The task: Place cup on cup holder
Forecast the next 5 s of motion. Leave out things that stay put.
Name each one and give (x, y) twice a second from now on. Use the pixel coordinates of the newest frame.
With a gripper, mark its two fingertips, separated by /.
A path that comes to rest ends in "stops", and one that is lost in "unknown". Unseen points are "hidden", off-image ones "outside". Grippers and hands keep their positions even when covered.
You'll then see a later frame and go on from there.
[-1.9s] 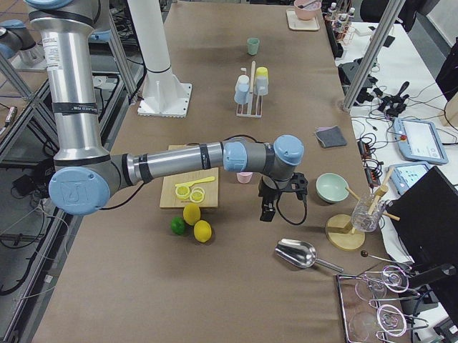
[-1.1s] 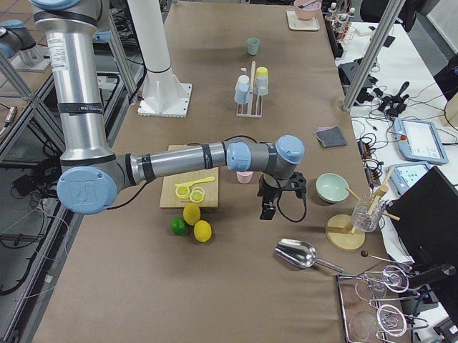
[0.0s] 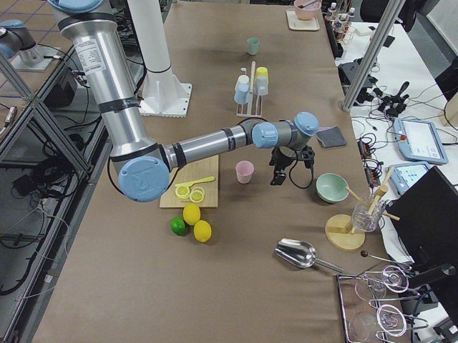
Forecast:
robot's left gripper: outside outside outside outside outside (290, 6)/(293, 15) (283, 20)/(285, 29) (273, 30)/(275, 39) (266, 34)/(267, 44) (261, 35)/(261, 44) (260, 37)/(260, 46)
robot's right gripper: (272, 165)/(274, 183) (275, 164)/(277, 180) (271, 165)/(273, 181) (264, 163)/(266, 179) (257, 164)/(258, 181) (254, 168)/(253, 185) (252, 167)/(251, 183) (250, 166)/(248, 182) (245, 166)/(244, 181) (241, 167)/(240, 180) (244, 166)/(243, 178)

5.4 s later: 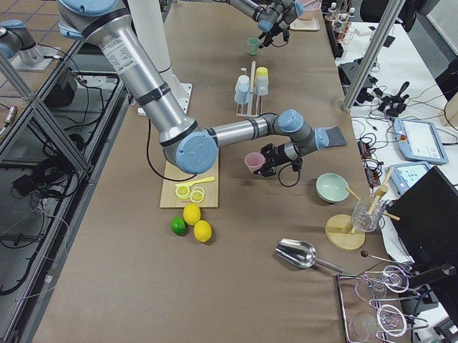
pink cup: (255, 162) (274, 152) hidden hidden (253, 111) (250, 122) (248, 127) (251, 116) (253, 105) (258, 96) (264, 88)
green cup: (253, 46) (252, 46) (249, 45) (257, 41) (265, 36) (278, 29) (290, 21) (298, 16) (305, 10) (294, 19) (274, 34)
robot's left gripper: (257, 40)/(257, 48) (252, 42)/(252, 50) (247, 44)/(247, 52) (248, 44)/(248, 51) (262, 39)/(263, 45) (277, 31)/(280, 36) (294, 22)/(297, 25) (308, 11)/(310, 12) (313, 6)/(313, 6) (304, 12)/(301, 13) (282, 26)/(278, 28)
robot's right gripper: (257, 159)/(257, 172) (274, 144)/(280, 157) (277, 124)/(287, 134) (261, 110)/(274, 115) (248, 106)/(260, 109) (242, 121)/(253, 119) (239, 128)/(250, 121) (243, 114)/(254, 106) (244, 104)/(254, 96) (251, 97)/(262, 90) (259, 90)/(270, 83)

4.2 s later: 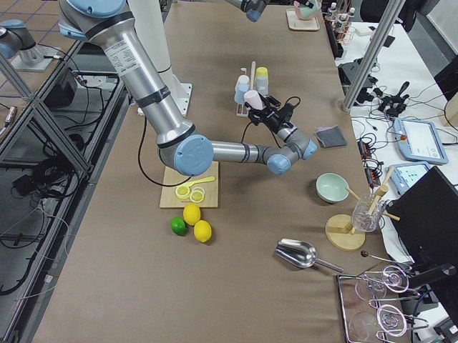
pink cup: (254, 101) (260, 93) (265, 86) (269, 80) (271, 76) (268, 75) (264, 75) (261, 74) (260, 85) (260, 94) (260, 94)
green cup: (308, 9) (287, 24) (267, 39) (253, 49) (247, 55) (246, 58) (246, 59) (246, 60) stops
robot's left gripper: (312, 7)/(311, 7) (298, 15)/(294, 16) (274, 34)/(270, 36) (257, 47)/(252, 49) (251, 52)/(247, 55) (250, 57)/(245, 60) (251, 57)/(246, 60) (251, 57)/(247, 60) stops
robot's right gripper: (245, 102)/(256, 94) (254, 95)/(265, 88) (259, 88)/(270, 81) (260, 82)/(271, 76) (262, 78)/(273, 72) (259, 75)/(270, 69) (254, 75)/(265, 69) (252, 75)/(262, 70) (251, 76)/(265, 68) (258, 78)/(273, 70) (256, 89)/(271, 86)

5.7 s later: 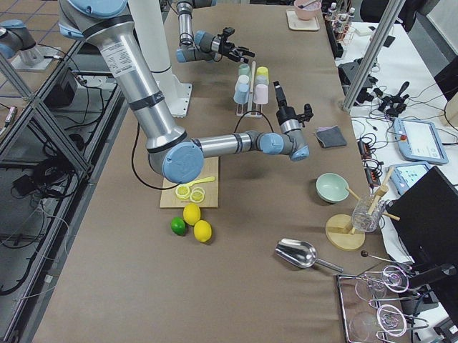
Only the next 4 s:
robot's left gripper: (254, 56)/(248, 62) (268, 44)/(263, 52) (289, 33)/(287, 43) (293, 26)/(292, 37) (290, 18)/(289, 27) (281, 9)/(281, 17) (266, 4)/(266, 12) (253, 1)/(253, 8) (251, 4)/(252, 10)
robot's right gripper: (278, 80)/(279, 91) (287, 82)/(278, 98) (264, 106)/(253, 122) (246, 127)/(241, 145) (242, 144)/(247, 163) (235, 163)/(245, 183) (236, 193)/(241, 215) (240, 217)/(241, 240) (240, 225)/(236, 250)

